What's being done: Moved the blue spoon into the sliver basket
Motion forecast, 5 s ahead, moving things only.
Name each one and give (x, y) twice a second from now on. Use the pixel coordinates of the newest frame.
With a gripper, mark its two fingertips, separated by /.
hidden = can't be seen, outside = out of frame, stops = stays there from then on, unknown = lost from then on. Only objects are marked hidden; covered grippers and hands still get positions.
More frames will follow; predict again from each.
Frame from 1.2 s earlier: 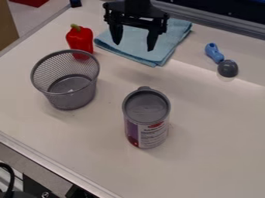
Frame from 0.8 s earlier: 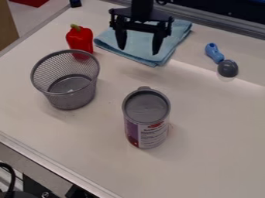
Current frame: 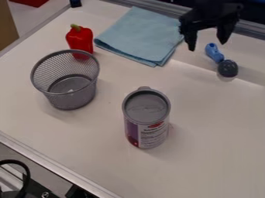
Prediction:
blue spoon with grey scoop: (222, 61) (222, 61) (222, 61) (221, 57) (219, 40) (167, 21) (102, 29) (64, 48) (68, 74) (73, 84) (74, 84)
black robot gripper: (192, 51)/(223, 44) (199, 55)/(222, 49) (206, 59)/(222, 53) (211, 59)/(222, 54) (208, 43)/(221, 38) (157, 26)/(172, 24) (94, 31)/(111, 30) (60, 47)/(74, 47) (54, 62)/(72, 63) (52, 67)/(82, 69) (59, 54)/(95, 56)

